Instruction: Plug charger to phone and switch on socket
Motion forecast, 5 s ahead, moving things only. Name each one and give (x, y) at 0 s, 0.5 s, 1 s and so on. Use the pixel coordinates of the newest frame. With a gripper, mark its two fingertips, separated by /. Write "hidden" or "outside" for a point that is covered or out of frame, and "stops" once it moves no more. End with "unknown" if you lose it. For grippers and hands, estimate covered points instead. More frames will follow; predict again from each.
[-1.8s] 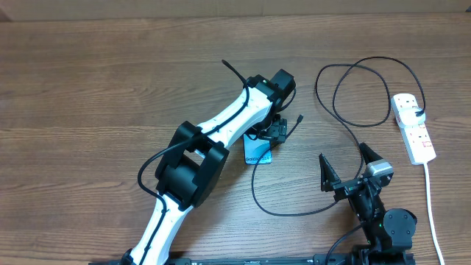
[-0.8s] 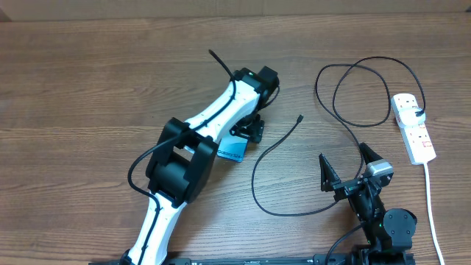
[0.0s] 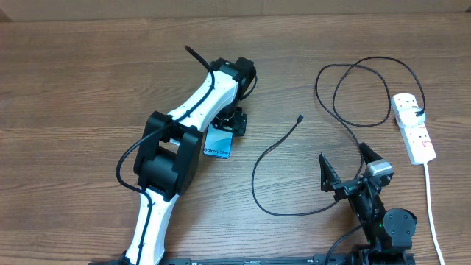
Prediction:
robot's left gripper: (200, 127)/(231, 135) (202, 127)/(233, 134) (204, 127)/(236, 131) (199, 124)/(231, 126) (199, 130)/(231, 132) (201, 130)/(231, 132) (203, 126)/(231, 129) (205, 124)/(230, 126) (202, 131)/(230, 134) (205, 131)/(228, 133) (212, 133)/(235, 132)

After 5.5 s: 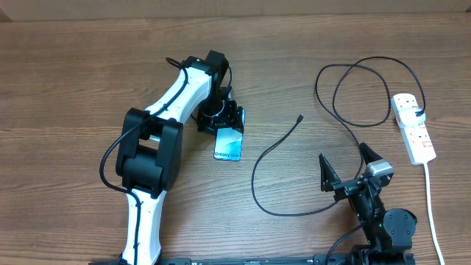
robot's left gripper: (218, 134)/(242, 132) (218, 134)/(246, 133) (217, 134)/(247, 135) (212, 132)/(243, 133) (221, 135)/(251, 138) (225, 136)/(246, 138) (213, 135)/(234, 135) (211, 135)/(232, 136) (213, 134)/(233, 134) stops
robot's right gripper: (322, 156)/(359, 145) (322, 156)/(359, 145) (322, 156)/(359, 145) (322, 156)/(359, 145) (322, 156)/(359, 145) (322, 156)/(359, 145) (322, 156)/(359, 145) (322, 156)/(359, 145) (307, 167)/(335, 151) (303, 135)/(326, 133) (266, 129)/(281, 139)

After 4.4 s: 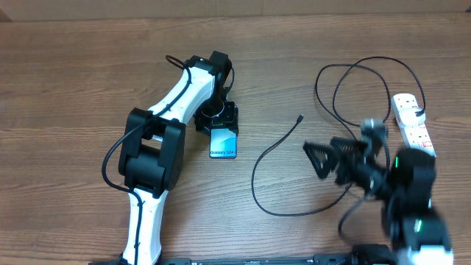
robot's left gripper: (214, 134)/(234, 133) (215, 133)/(236, 133) (215, 133)/(236, 133) (215, 133)/(237, 133) (205, 129)/(237, 128) (216, 125)/(247, 127) (213, 126)/(243, 128) (215, 127)/(237, 129) (214, 128)/(235, 130) (214, 129)/(235, 128) (210, 129)/(235, 128)
robot's right gripper: (305, 145)/(330, 139) (272, 128)/(287, 138) (240, 137)/(261, 140) (233, 138)/(257, 144) (233, 138)/(257, 144) (234, 139)/(258, 145) (234, 139)/(258, 145) (234, 139)/(257, 146) (222, 143)/(247, 149) (209, 137)/(232, 142) (219, 140)/(224, 142)

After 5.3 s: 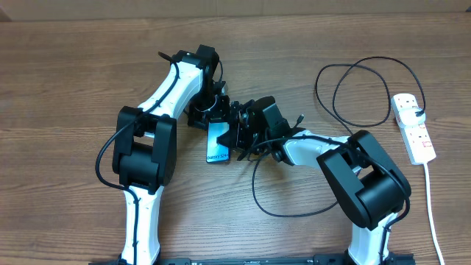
Galaxy smartphone with blue screen: (219, 135) (229, 123) (233, 106) (232, 103) (226, 107) (217, 115) (208, 123) (212, 128) (213, 130) stops
robot's left gripper: (209, 129)/(238, 127) (225, 122)/(241, 117) (243, 102)/(247, 97) (246, 90)/(246, 90) (234, 107)/(234, 107) (221, 115)/(221, 115) (221, 119)/(222, 119) (224, 125)/(224, 125) stops
robot's right gripper: (221, 141)/(221, 141) (230, 129)/(230, 129) (233, 115)/(233, 115) (233, 110)/(233, 110) (237, 107)/(240, 116) (251, 106)/(254, 113) (292, 142)/(292, 142) (303, 137)/(307, 140) (299, 132)/(310, 139) (290, 123)/(312, 138) (288, 121)/(314, 139)

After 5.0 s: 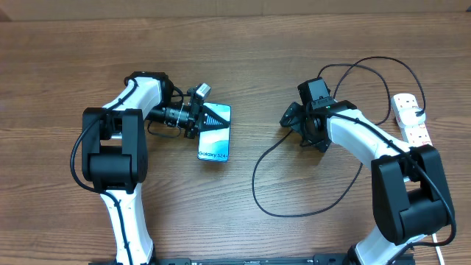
robot's right gripper: (288, 121)/(314, 139) (287, 121)/(314, 139) (287, 121)/(314, 139) (287, 121)/(314, 139) (284, 108)/(310, 127) (286, 120)/(295, 127) (286, 122)/(296, 129) (297, 123)/(306, 129) (300, 124)/(304, 127) (299, 123)/(304, 126) (299, 121)/(302, 123)

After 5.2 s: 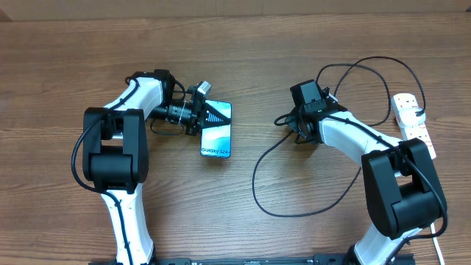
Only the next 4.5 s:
Galaxy smartphone with blue screen: (216, 129) (217, 125) (217, 125) (217, 125) (217, 125) (217, 124) (216, 115) (206, 101) (196, 87) (202, 84)
black charger cable: (342, 128) (344, 132) (344, 132) (344, 132) (344, 132) (345, 133) (346, 134) (342, 138) (335, 139) (330, 137)
robot's left gripper: (229, 122)/(229, 122) (229, 119)/(229, 119) (229, 118)/(229, 118) (229, 118)/(229, 118) (229, 118)/(229, 118) (229, 118)/(229, 118) (231, 109)/(231, 109) (211, 84)/(211, 83) (202, 69)/(202, 69) (215, 74)/(215, 74)
robot's right gripper: (301, 125)/(301, 125) (299, 141)/(309, 144) (304, 137)/(313, 141) (305, 136)/(312, 139) (309, 137)/(311, 138) (307, 138)/(307, 138) (299, 122)/(299, 122) (274, 149)/(274, 149) (228, 159)/(228, 159) (222, 153)/(222, 152)

